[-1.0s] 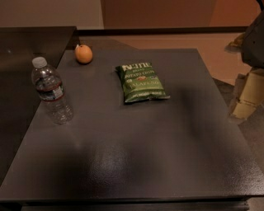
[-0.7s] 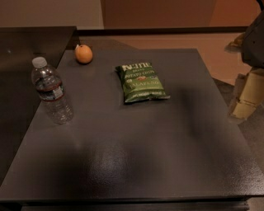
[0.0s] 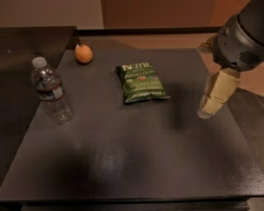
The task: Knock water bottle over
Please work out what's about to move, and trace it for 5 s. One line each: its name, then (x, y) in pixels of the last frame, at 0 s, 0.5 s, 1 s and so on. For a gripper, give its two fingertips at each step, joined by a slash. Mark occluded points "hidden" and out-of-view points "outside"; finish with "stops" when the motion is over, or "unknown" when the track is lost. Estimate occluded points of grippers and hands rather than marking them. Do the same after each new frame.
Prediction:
clear plastic water bottle: (53, 92) (53, 92) (53, 92) (53, 92) (53, 92) (53, 92) (53, 92) (53, 92) (53, 92) (59, 86) (76, 79)
robot gripper: (203, 115)/(198, 50) (173, 114)/(168, 52) (144, 112)/(138, 54) (119, 111)/(114, 55) (98, 111)/(93, 57) (80, 112)/(75, 60) (67, 113)/(60, 61) (57, 111)/(52, 65) (47, 103)/(48, 75) (53, 93)/(52, 71) (71, 86)/(69, 68)

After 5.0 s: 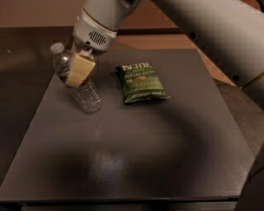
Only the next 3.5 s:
clear plastic water bottle: (76, 79) (99, 80) (111, 86) (119, 92) (126, 96) (125, 95) (124, 93) (123, 92)
green potato chip bag: (141, 82) (141, 82) (142, 82) (144, 81) (144, 81) (143, 79) (143, 77) (143, 76)
robot gripper: (71, 86)/(69, 68) (94, 87)/(92, 69) (105, 93)/(104, 75) (112, 99)/(111, 82) (118, 105)/(117, 87) (116, 104)/(116, 86) (114, 104)/(114, 86) (113, 104)/(113, 85)

